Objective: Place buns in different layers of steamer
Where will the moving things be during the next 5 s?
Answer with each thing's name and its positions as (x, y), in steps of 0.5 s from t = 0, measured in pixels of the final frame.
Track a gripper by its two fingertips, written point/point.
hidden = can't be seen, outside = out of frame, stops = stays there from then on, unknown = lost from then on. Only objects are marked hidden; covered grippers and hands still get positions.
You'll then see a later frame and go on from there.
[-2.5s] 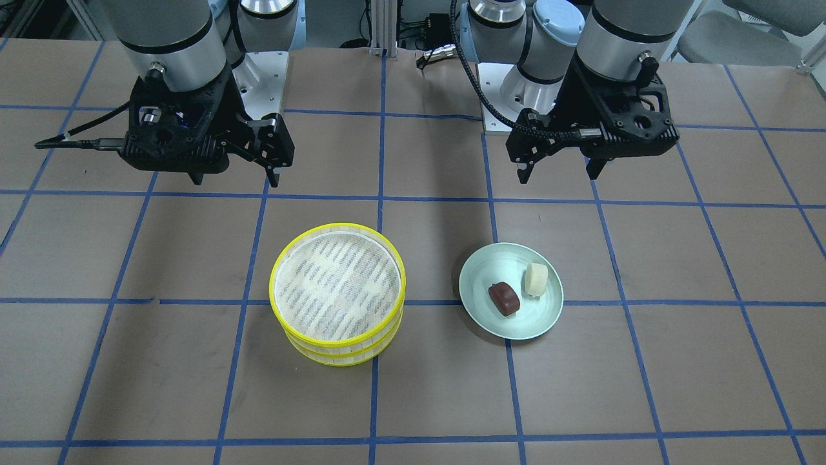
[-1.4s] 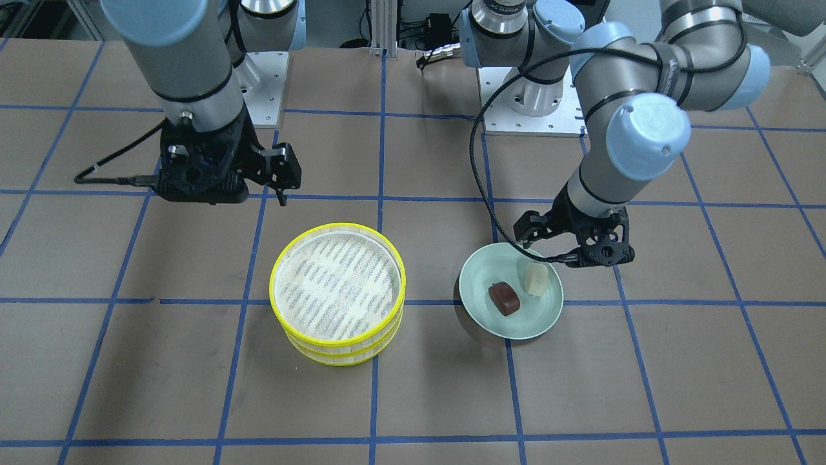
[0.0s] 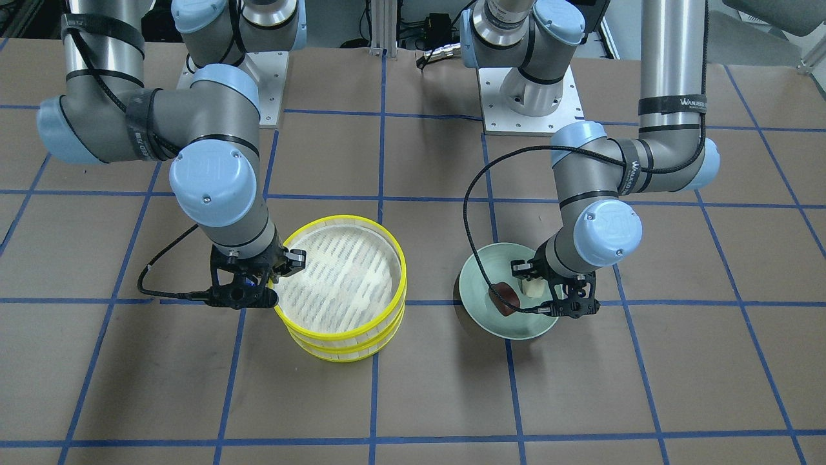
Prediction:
yellow-rimmed steamer layer: (341, 282) (272, 250) (203, 218) (154, 199) (128, 195) (103, 191) (163, 209) (230, 228) (294, 247) (315, 262) (336, 276)
white bun: (536, 279) (506, 282) (476, 285) (440, 290) (398, 296) (356, 303) (352, 304) (352, 304) (352, 304) hidden hidden
robot's left gripper: (540, 274)/(524, 275) (539, 280)/(535, 281) (517, 281)/(514, 281) (416, 275)/(413, 276) (365, 285)/(362, 286) (372, 281)/(345, 291) (403, 271)/(353, 282) (508, 284)/(458, 287) (526, 276)/(482, 280) (522, 287)/(481, 291) (513, 297)/(493, 299)
robot's right gripper: (278, 275)/(270, 275) (249, 248)/(244, 248) (163, 194)/(157, 193) (45, 182)/(39, 181) (26, 179)/(21, 179) (27, 178)/(22, 177) (37, 178)/(32, 177) (114, 195)/(109, 195) (230, 241)/(225, 240) (274, 269)/(270, 269) (280, 276)/(276, 276)

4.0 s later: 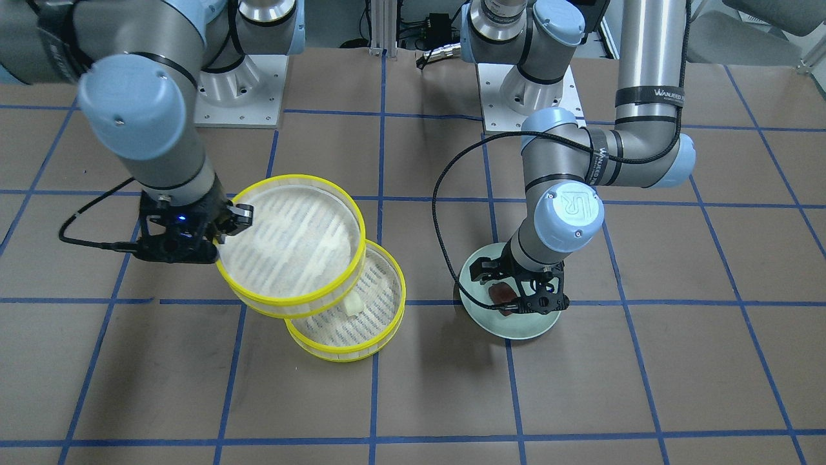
yellow-rimmed steamer layer: (292, 245) (313, 260) (334, 275) (345, 283) stops
brown bun: (503, 298) (506, 301) (508, 304) (508, 299) (504, 285) (442, 268) (400, 265) (378, 271) (366, 273) stops
robot's left gripper: (527, 276)/(482, 280) (522, 285)/(481, 290) (515, 296)/(491, 299) (517, 302)/(512, 302) (513, 283)/(507, 283) (441, 260)/(436, 260) (383, 254)/(378, 254) (363, 265)/(359, 266) (367, 266)/(345, 270) (371, 264)/(337, 269) (393, 267)/(352, 271)
robot's right gripper: (222, 236)/(216, 236) (273, 268)/(269, 268) (280, 276)/(275, 276) (282, 277)/(275, 277) (288, 259)/(233, 258) (265, 196)/(198, 193) (230, 176)/(159, 173) (214, 169)/(143, 165) (192, 169)/(121, 166) (193, 175)/(123, 171) (192, 183)/(120, 179)

